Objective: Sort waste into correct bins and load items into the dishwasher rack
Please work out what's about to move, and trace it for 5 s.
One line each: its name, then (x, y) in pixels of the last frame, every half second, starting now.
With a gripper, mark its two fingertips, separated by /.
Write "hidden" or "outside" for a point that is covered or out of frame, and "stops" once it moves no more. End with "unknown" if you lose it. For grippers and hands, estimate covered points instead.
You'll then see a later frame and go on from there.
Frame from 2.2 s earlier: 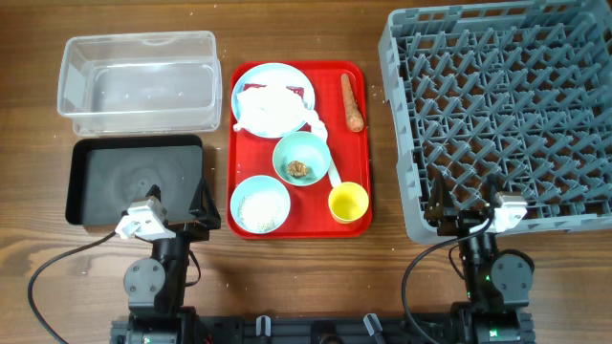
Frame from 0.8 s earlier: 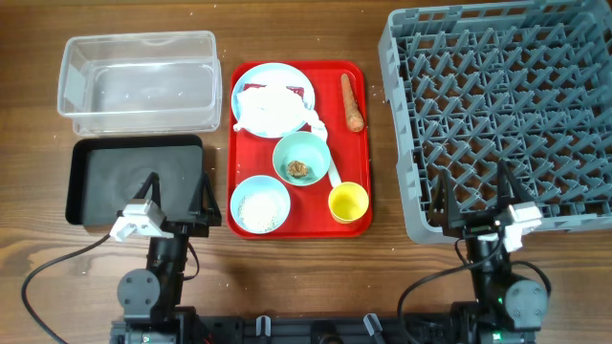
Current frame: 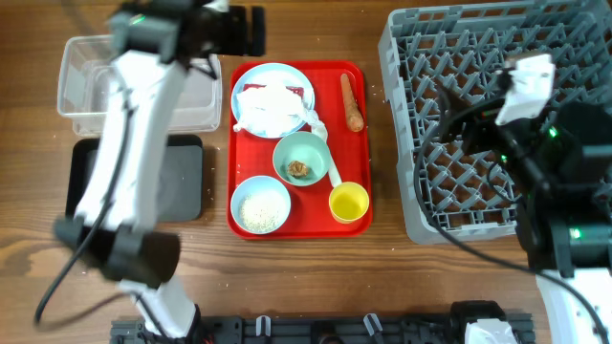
crumpled white napkin: (275, 107) (278, 101) (272, 66) (206, 70) (170, 82) stops
crumpled white napkin: (268, 114) (273, 112) (275, 112) (275, 112) (275, 112) (278, 112) (272, 108) (214, 87) (139, 77) (135, 98) (135, 98)
red wrapper: (274, 94) (278, 93) (283, 92) (286, 92) (286, 92) (288, 92) (282, 90) (222, 67) (143, 57) (135, 81) (135, 81)
light blue plate: (273, 99) (275, 99) (281, 97) (284, 97) stops
robot's left gripper: (209, 28)/(262, 32) (269, 104)/(309, 106) (282, 101)/(282, 101) (176, 33)/(178, 32) (159, 70)/(198, 43) (266, 102)/(302, 80) (285, 100)/(285, 100) (245, 34)/(245, 34) (119, 58)/(157, 27) (211, 88)/(257, 78) (319, 142)/(347, 148)
robot's right gripper: (439, 88)/(499, 74) (405, 107)/(450, 98) (403, 113)/(448, 106) (403, 113)/(448, 106) (403, 115)/(447, 108) (406, 120)/(452, 114) stops

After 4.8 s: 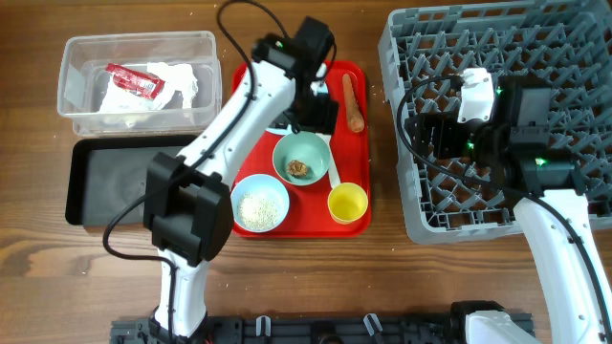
green bowl: (301, 159) (300, 154) (293, 139) (147, 160) (194, 130) (241, 101) (272, 139) (283, 151) stops
brown food lump: (297, 169) (296, 166) (288, 154) (143, 167) hidden hidden (106, 152) (106, 152) (106, 152) hidden hidden
light blue bowl: (259, 203) (259, 203) (259, 203) (259, 203) (259, 203) (259, 203) (259, 203) (259, 203) (252, 200) (169, 169) (149, 153)
white rice: (259, 211) (259, 211) (259, 211) (259, 211) (259, 211) (259, 211) (259, 211) (259, 211) (253, 210) (166, 177) (147, 174)
robot's left gripper: (289, 125)/(328, 130) (323, 155)/(329, 155) (322, 139)/(322, 139) (170, 136)/(170, 136) (120, 136)/(119, 136) (262, 96)/(262, 96) (295, 146)/(321, 154) (264, 188)/(296, 193) (276, 212)/(276, 212) (194, 147)/(194, 147) (160, 137)/(160, 137)

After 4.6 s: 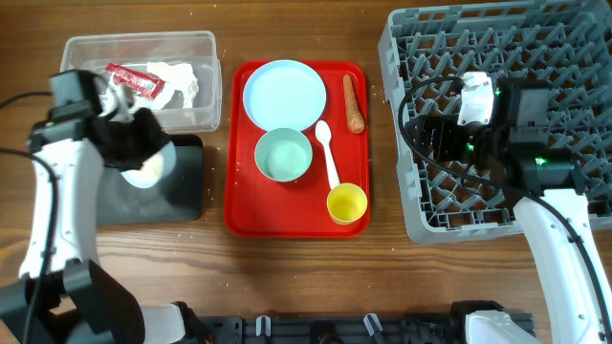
light blue bowl: (148, 161) (149, 151) (149, 141) (175, 151) (245, 180) (269, 200) (279, 205) stops
white rice: (144, 169) (148, 176) (151, 183) stops
robot's left gripper: (172, 140)/(172, 140) (155, 135)/(155, 135) (136, 123)/(136, 123) (134, 121)/(134, 121) (267, 171)/(267, 171) (271, 200)/(295, 208) (299, 140)/(330, 148) (292, 77)/(329, 80) (341, 86)/(370, 90) (346, 105)/(355, 105) (349, 62)/(349, 62)
robot's right gripper: (407, 126)/(452, 123) (407, 127)/(452, 125) (407, 128)/(452, 125) (407, 127)/(452, 124) (409, 127)/(455, 124) (409, 127)/(455, 124) (409, 126)/(455, 123) (410, 120)/(456, 120) (448, 126)/(492, 145) stops

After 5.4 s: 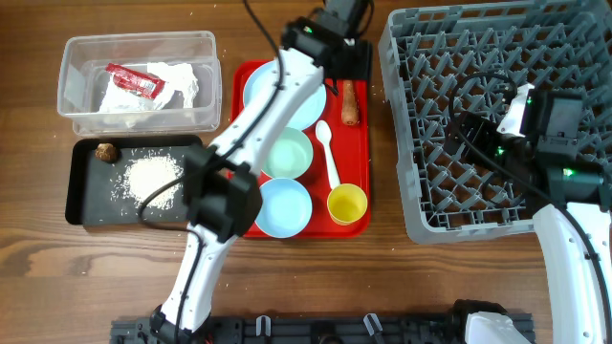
carrot: (349, 98) (349, 98) (346, 100) (314, 98) (165, 123) (144, 167) hidden (147, 177) (147, 177) (147, 177) hidden
yellow cup: (347, 204) (347, 204) (347, 204) (347, 204) (347, 204) (347, 204) (347, 204) (347, 205) (347, 206) (348, 189) (353, 89)
robot's left gripper: (338, 66)/(367, 67) (337, 96)/(361, 98) (349, 98)/(351, 98) (330, 92)/(333, 92) (144, 103)/(149, 101) (133, 174)/(146, 166) (172, 120)/(201, 107) (324, 166)/(348, 180) (324, 177)/(349, 191) (334, 182)/(334, 182) (316, 60)/(316, 60)
robot's right gripper: (448, 128)/(493, 146) (448, 128)/(493, 146) (447, 129)/(491, 148) (446, 132)/(491, 150) (446, 131)/(491, 150) (447, 131)/(492, 150) (448, 130)/(492, 148) (447, 131)/(492, 150) (446, 132)/(491, 151) (439, 124)/(481, 141) (370, 96)/(389, 72)

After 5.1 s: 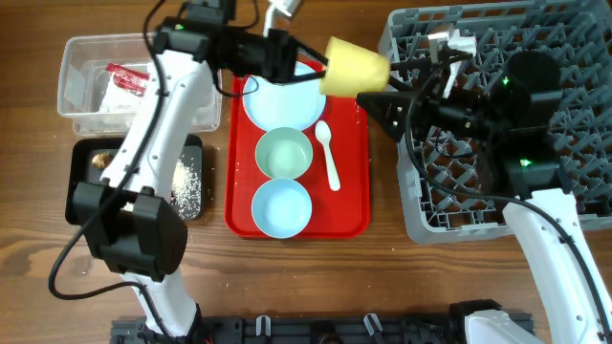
light blue bowl: (281, 207) (281, 207) (281, 207) (281, 207) (281, 207) (281, 207) (281, 207) (275, 207) (261, 205) (261, 205) (297, 171)
yellow cup: (354, 69) (365, 75) (459, 136) (486, 192) (470, 200) (467, 203) (467, 203) (467, 203) hidden (467, 203) (467, 203)
robot's left gripper: (332, 68)/(332, 68) (352, 80)/(354, 79) (285, 75)/(306, 77) (280, 78)/(302, 80) (262, 77)/(306, 81) (92, 101)/(132, 70) (84, 104)/(123, 72) stops
robot's right gripper: (359, 98)/(378, 71) (361, 92)/(372, 75) (463, 141)/(490, 151) (475, 181)/(506, 194) (473, 163)/(523, 184) (488, 132)/(544, 150) (302, 144)/(338, 142) (311, 191)/(316, 190) (295, 198)/(327, 192) (281, 203)/(300, 200) (296, 206)/(297, 206)

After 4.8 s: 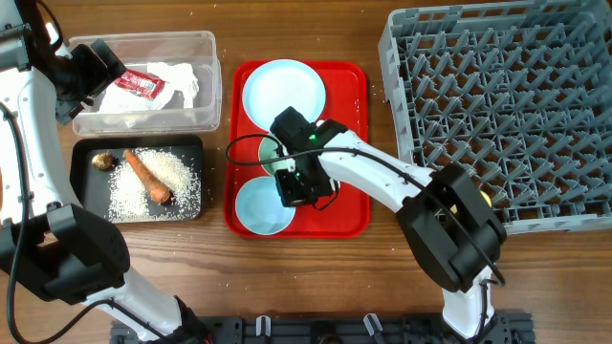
green bowl: (287, 155) (287, 155) (287, 155) (287, 155) (287, 155) (287, 155) (287, 155) (283, 160) (406, 110) (477, 88) (453, 114)
light blue bowl: (265, 205) (344, 119) hidden (445, 37) (421, 62) stops
robot's right gripper: (290, 204)/(290, 204) (386, 118)/(387, 118) (483, 8)/(483, 8) (461, 34)/(462, 34) (408, 40)/(443, 30) (312, 93)/(357, 76) (296, 160)/(318, 164) (305, 167)/(308, 168) (408, 107)/(409, 107) (490, 74)/(490, 74) (458, 86)/(458, 85)

